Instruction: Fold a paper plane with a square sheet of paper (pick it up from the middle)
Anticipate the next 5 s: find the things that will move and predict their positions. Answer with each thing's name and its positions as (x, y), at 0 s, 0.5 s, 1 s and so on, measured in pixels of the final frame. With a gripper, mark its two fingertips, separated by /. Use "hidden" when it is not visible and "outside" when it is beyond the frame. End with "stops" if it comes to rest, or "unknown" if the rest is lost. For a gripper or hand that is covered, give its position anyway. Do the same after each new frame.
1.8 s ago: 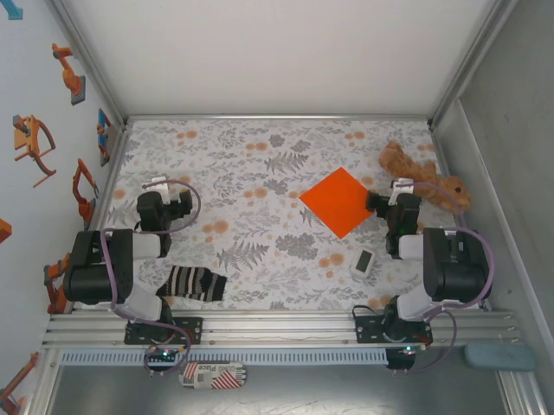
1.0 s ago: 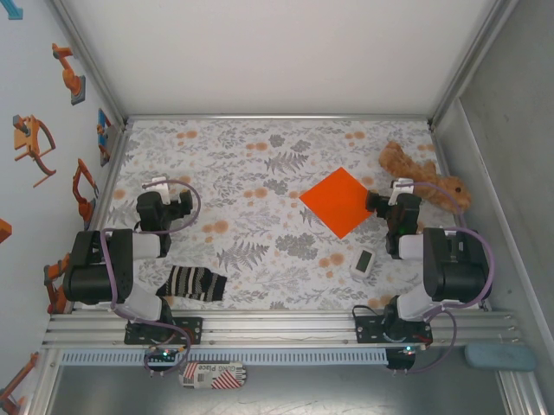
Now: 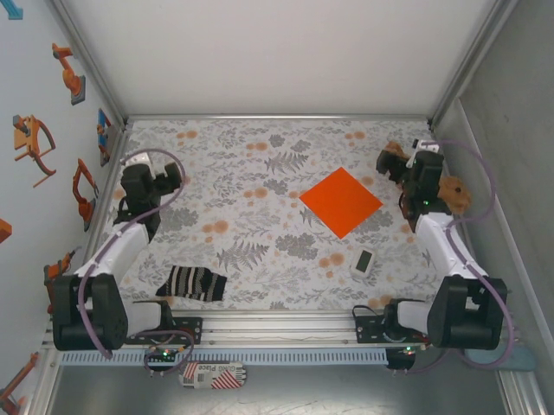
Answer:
orange square paper: (340, 202) (340, 202) (340, 202) (318, 202) (282, 213) (274, 215) stops
robot's left gripper: (139, 174)/(169, 167) (154, 180)/(181, 170) (163, 185)/(190, 176) (174, 187)/(198, 176) (184, 193)/(207, 180) (221, 195)/(244, 185) (251, 208)/(270, 201) (249, 213)/(269, 205) (247, 210)/(267, 202) stops
robot's right gripper: (387, 154)/(416, 164) (341, 181)/(366, 193) (328, 183)/(351, 194) (306, 191)/(329, 196) (257, 212)/(275, 207) (283, 199)/(298, 203) (291, 215)/(300, 219) (293, 211)/(301, 214) stops

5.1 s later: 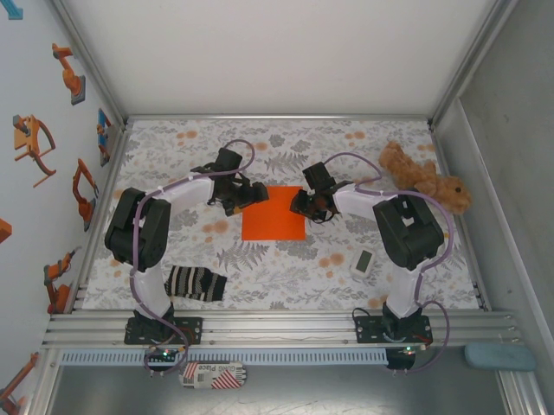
orange square paper: (274, 213) (272, 212) (271, 210) (267, 206) (264, 204) (262, 204) (262, 205) (259, 193) (267, 178) (270, 170) (270, 169)
robot's left gripper: (244, 208)/(266, 201) (247, 209)/(268, 202) (247, 210)/(269, 202) (249, 208)/(269, 198) (249, 208)/(270, 197) (247, 209)/(267, 199) (248, 210)/(258, 205) (252, 198)/(257, 196) (265, 175)/(269, 173) (265, 165)/(267, 162) (261, 165)/(264, 162)
robot's right gripper: (293, 209)/(301, 212) (293, 208)/(300, 211) (292, 209)/(299, 212) (283, 205)/(289, 208) (273, 206)/(279, 208) (271, 205)/(277, 208) (280, 207)/(286, 211) (296, 192)/(304, 198) (293, 174)/(302, 184) (282, 161)/(287, 171) (277, 163)/(280, 171)

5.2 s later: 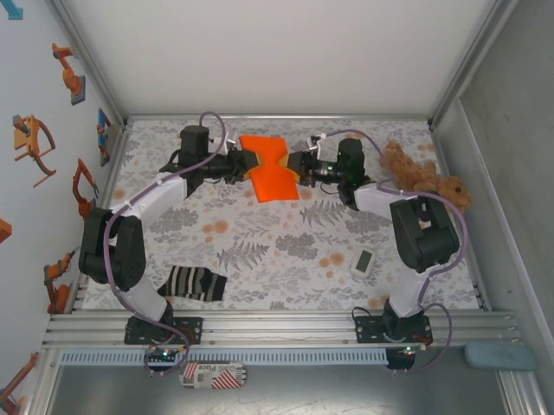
orange square paper: (269, 169) (270, 175) (274, 186) (284, 193) (281, 208) (280, 212) stops
robot's left gripper: (261, 168)/(263, 165) (260, 174)/(263, 171) (252, 188)/(264, 175) (238, 196)/(254, 181) (239, 210)/(256, 194) (255, 217)/(273, 206) (263, 216)/(278, 210) (266, 213)/(277, 209) (265, 215)/(275, 211) stops
robot's right gripper: (279, 163)/(281, 169) (284, 173)/(284, 173) (292, 176)/(292, 176) (282, 176)/(282, 176) (281, 201)/(282, 202) (285, 209)/(285, 209) (285, 210)/(285, 210) (285, 210)/(285, 210) (288, 210)/(290, 212) (306, 199)/(317, 206) (312, 204)/(323, 211)

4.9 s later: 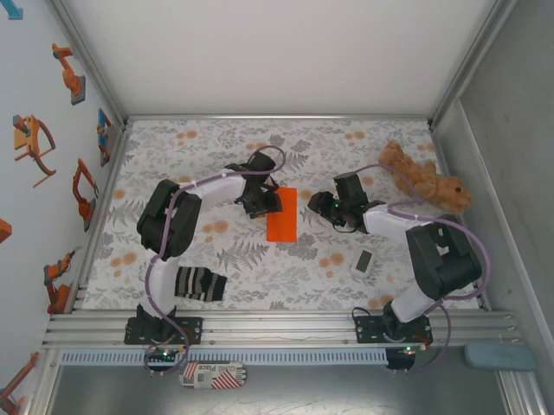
robot's left gripper: (265, 217)/(277, 215) (264, 218)/(278, 216) (264, 218)/(279, 216) (264, 218)/(278, 216) (264, 218)/(278, 216) (264, 218)/(278, 216) (264, 218)/(278, 216) (264, 218)/(278, 216) (264, 218)/(278, 216) (265, 214)/(279, 212) (264, 196)/(272, 193)
robot's right gripper: (311, 204)/(322, 211) (311, 210)/(321, 217) (310, 210)/(320, 217) (309, 209)/(318, 215) (308, 209)/(317, 215) (308, 209)/(317, 215) (305, 209)/(310, 213) (292, 209)/(292, 209) (291, 214)/(291, 214) stops

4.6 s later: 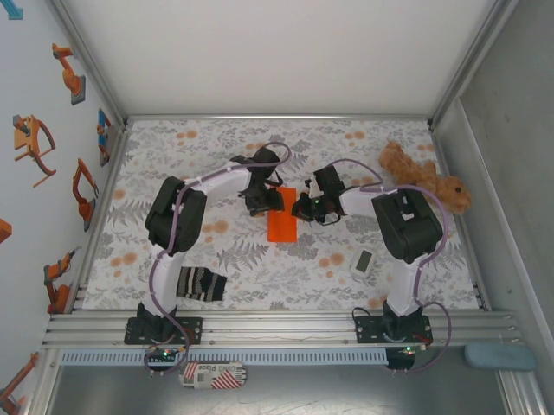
robot's left gripper: (264, 213)/(278, 211) (273, 195)/(279, 193) (285, 211)/(285, 211) (283, 216)/(283, 216) (266, 217)/(266, 217) (275, 207)/(275, 207) (273, 213)/(273, 213) (261, 207)/(261, 207) (278, 208)/(278, 208) (264, 203)/(264, 203) (283, 198)/(283, 198)

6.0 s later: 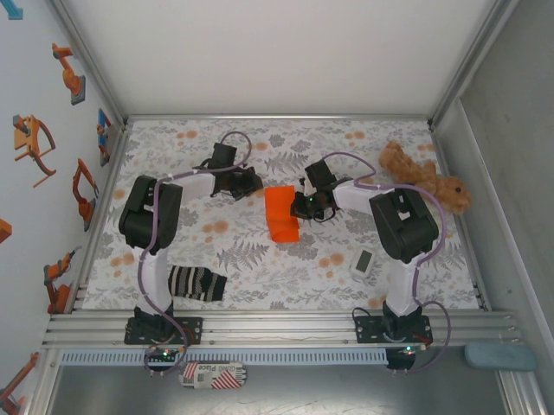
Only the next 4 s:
robot's left gripper: (264, 188)/(264, 188) (275, 192)/(275, 192) (259, 184)/(259, 184) (272, 196)/(272, 196) (279, 216)/(279, 216) (276, 225)/(276, 225) (269, 233)/(269, 233) (271, 222)/(271, 222) (277, 229)/(277, 229)

